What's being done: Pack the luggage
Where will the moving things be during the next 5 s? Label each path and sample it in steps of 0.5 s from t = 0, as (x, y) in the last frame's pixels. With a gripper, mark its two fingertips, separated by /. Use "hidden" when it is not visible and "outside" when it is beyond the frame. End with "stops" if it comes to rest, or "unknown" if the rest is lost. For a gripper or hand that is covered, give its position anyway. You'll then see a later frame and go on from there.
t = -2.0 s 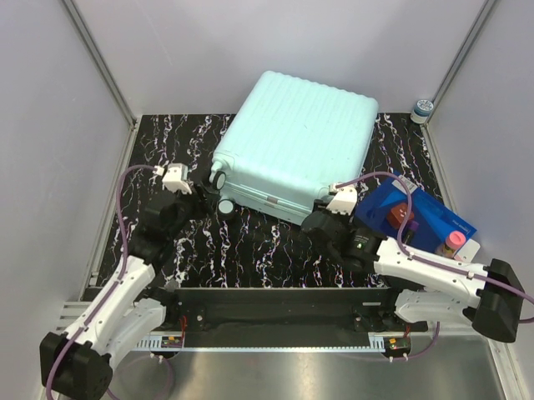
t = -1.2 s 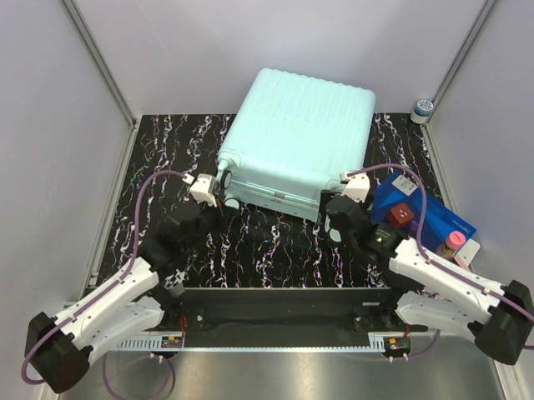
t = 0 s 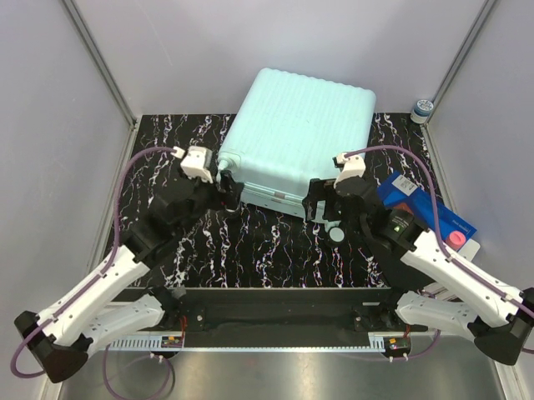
mint green hard-shell suitcase: (297, 145) (297, 145) (297, 145) (297, 145) (304, 145) stops
robot's left gripper: (216, 178)/(242, 183) (199, 176)/(228, 179) (213, 177)/(233, 180) (220, 179)/(233, 180) (233, 186)/(246, 188) (239, 189)/(252, 191) (200, 185)/(228, 184) (182, 199)/(205, 191) (189, 193)/(213, 192) (197, 193)/(220, 196) (212, 195)/(230, 204)
robot's right gripper: (305, 201)/(334, 197) (296, 204)/(324, 200) (293, 208)/(321, 204) (290, 209)/(317, 206) (287, 208)/(314, 205) (285, 207)/(312, 204) (260, 203)/(287, 199) (223, 198)/(253, 196) (220, 188)/(250, 188) (233, 193)/(249, 193) (234, 193)/(250, 192)

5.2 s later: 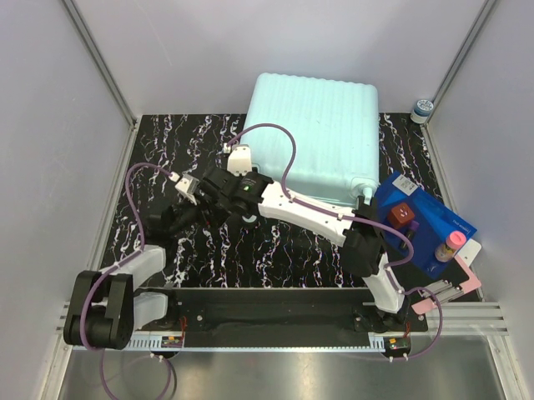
mint green hard-shell suitcase: (308, 146) (314, 146) (318, 145) (318, 145) (320, 145) (321, 145) (322, 144) (322, 144) (320, 144) (315, 144) (310, 143)
robot's left gripper: (217, 200)/(233, 209) (219, 193)/(234, 201) (237, 193)/(249, 203) (239, 195)/(252, 205) (232, 188)/(246, 196) (242, 190)/(252, 200) (251, 196)/(253, 197) (252, 196)/(254, 197) (254, 199)/(255, 200) (252, 200)/(253, 201) (246, 198)/(248, 199)
robot's right gripper: (234, 193)/(251, 192) (240, 192)/(257, 190) (245, 193)/(262, 191) (246, 193)/(263, 190) (249, 195)/(266, 192) (251, 196)/(268, 192) (253, 194)/(270, 191) (253, 194)/(270, 191) (250, 193)/(267, 189) (239, 189)/(256, 186) (231, 186)/(249, 184)

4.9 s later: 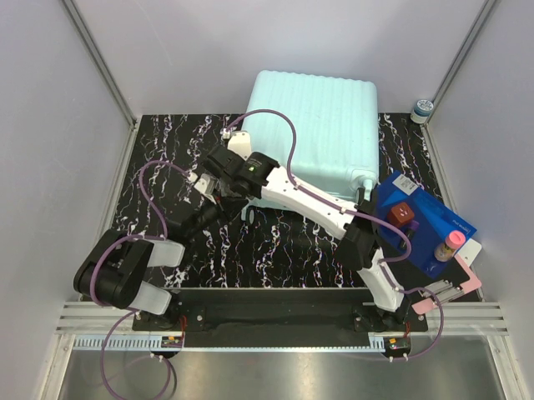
mint green hard-shell suitcase: (310, 143) (311, 143) (313, 145) (309, 147) (309, 147) (308, 146) (303, 146) (288, 144) (281, 143) (265, 139) (262, 139)
robot's left gripper: (247, 199)/(248, 200) (246, 199)/(248, 200) (248, 202)/(249, 203) (247, 202)/(248, 203) (247, 202)/(248, 203) (246, 202)/(247, 203) (243, 201)/(244, 202) (236, 200)/(237, 201) (234, 199)/(235, 199) (254, 209)/(255, 210) (213, 183)/(226, 187)
robot's right gripper: (232, 187)/(249, 185) (229, 185)/(258, 182) (269, 176)/(302, 176) (338, 199)/(372, 203) (364, 201)/(398, 207) (365, 205)/(377, 207) (353, 207)/(369, 208) (330, 205)/(346, 205) (318, 205)/(334, 205) (277, 204)/(295, 204) (270, 205)/(288, 205)

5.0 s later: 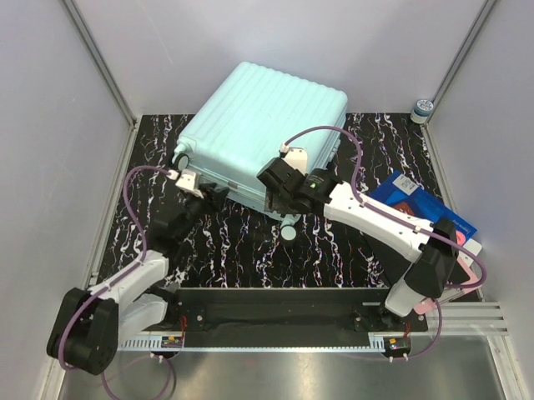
mint green hard-shell suitcase: (262, 139) (262, 139) (264, 139) (266, 139) (266, 139) (265, 138) (265, 138) (264, 138) (265, 137) (270, 137) (273, 137)
robot's left gripper: (218, 184)/(229, 188) (188, 189)/(208, 190) (198, 184)/(217, 186) (200, 181)/(217, 184) (200, 182)/(212, 183) (201, 180)/(208, 180) (201, 179)/(210, 179) (200, 178)/(213, 178) (202, 176)/(216, 175) (213, 180)/(221, 180) (222, 182)/(223, 182)
robot's right gripper: (270, 205)/(288, 205) (270, 205)/(288, 205) (273, 203)/(291, 204) (282, 202)/(300, 203) (280, 200)/(298, 202) (278, 199)/(296, 201) (276, 197)/(294, 199) (273, 198)/(290, 200) (276, 198)/(294, 200) (291, 196)/(309, 198) (294, 196)/(312, 197)

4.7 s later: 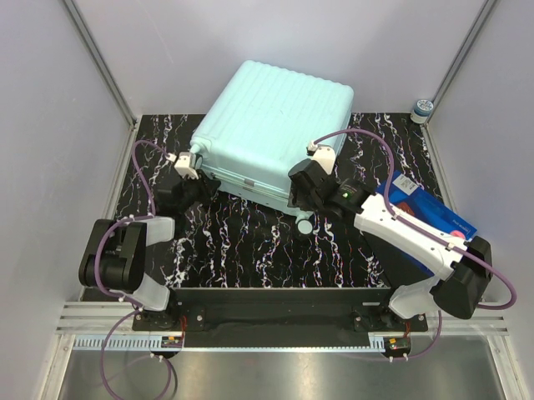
robot's left gripper: (216, 181)/(221, 181) (222, 183)/(223, 183) (222, 186)/(224, 186) (226, 187)/(228, 188) (235, 192)/(236, 192) (253, 199)/(255, 200) (297, 217)/(297, 218) (291, 219)/(291, 219) (283, 218)/(283, 218) (284, 220)/(284, 220) (280, 224)/(280, 224)
robot's right gripper: (293, 196)/(311, 198) (295, 196)/(313, 198) (296, 197)/(314, 199) (295, 198)/(314, 199) (295, 199)/(313, 199) (294, 200)/(312, 199) (282, 202)/(300, 202) (272, 203)/(291, 204) (262, 204)/(281, 205) (276, 205)/(305, 202) (295, 225)/(324, 221)

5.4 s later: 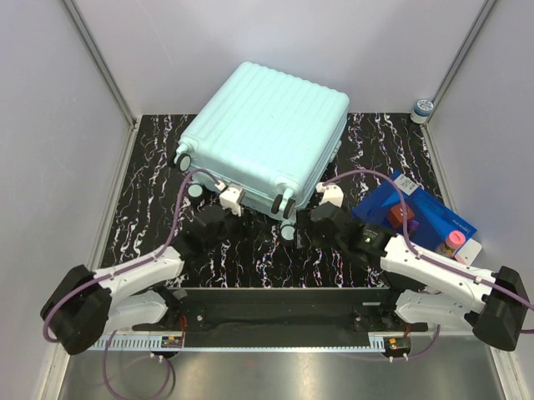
mint green hard-shell suitcase: (263, 139) (263, 139) (263, 139) (263, 139) (266, 139) (276, 138) (285, 138) stops
robot's left gripper: (244, 216)/(263, 223) (193, 198)/(217, 196) (166, 172)/(191, 165) (173, 159)/(198, 156) (180, 160)/(193, 159) (200, 165)/(214, 165) (218, 173)/(230, 174) stops
robot's right gripper: (295, 234)/(322, 230) (275, 240)/(298, 235) (271, 239)/(294, 234) (268, 233)/(292, 228) (275, 232)/(301, 228) (270, 240)/(293, 230) (254, 228)/(277, 217) (252, 198)/(271, 190) (249, 193)/(266, 185) (255, 187)/(265, 182) (262, 183)/(262, 183)

